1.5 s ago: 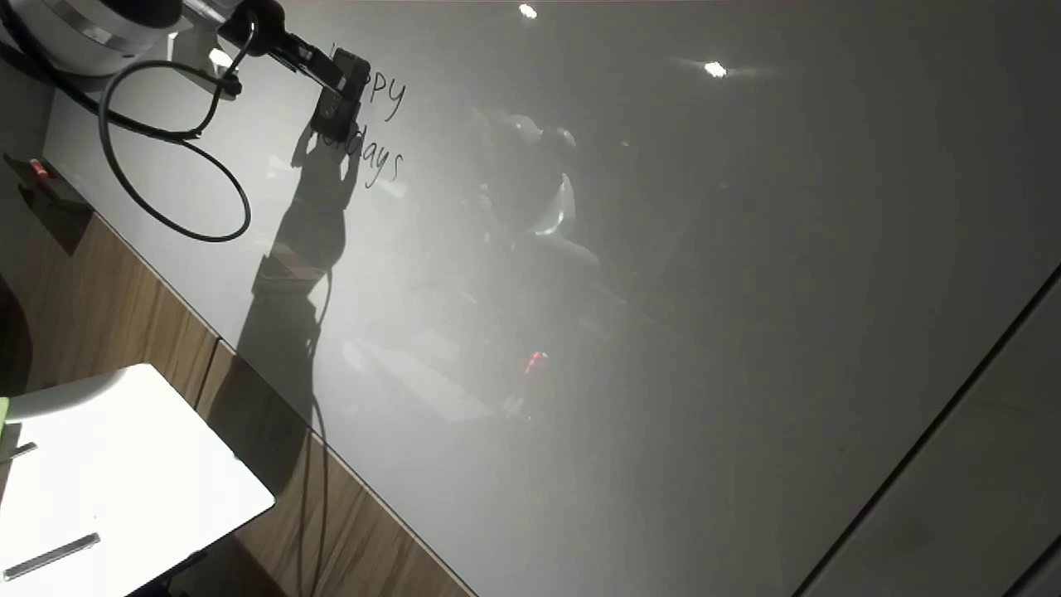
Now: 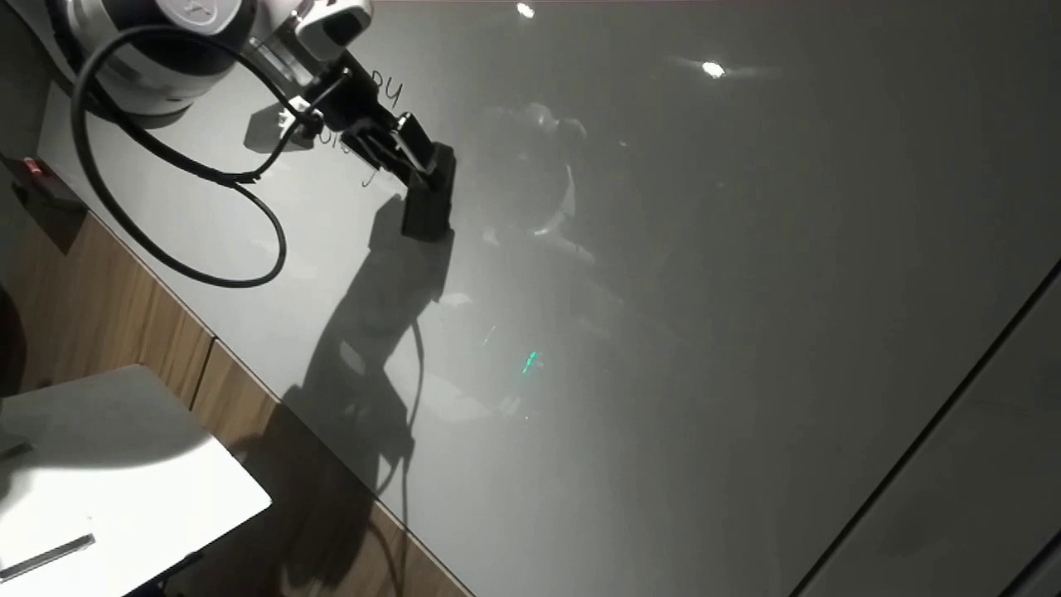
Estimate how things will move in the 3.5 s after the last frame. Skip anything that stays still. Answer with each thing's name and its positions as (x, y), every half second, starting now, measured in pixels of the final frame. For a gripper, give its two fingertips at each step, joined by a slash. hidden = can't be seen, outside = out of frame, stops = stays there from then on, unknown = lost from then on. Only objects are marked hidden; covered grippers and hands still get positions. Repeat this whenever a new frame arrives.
black whiteboard eraser: (429, 192) (407, 248) (317, 214) (306, 186) (322, 136) (353, 148) (354, 160) (345, 158)
gripper: (434, 184)/(411, 184) (416, 246)/(390, 243) (335, 207)/(305, 203) (322, 182)/(291, 174) (336, 130)/(306, 124) (367, 146)/(339, 141) (370, 159)/(344, 155) (339, 143)/(313, 139)

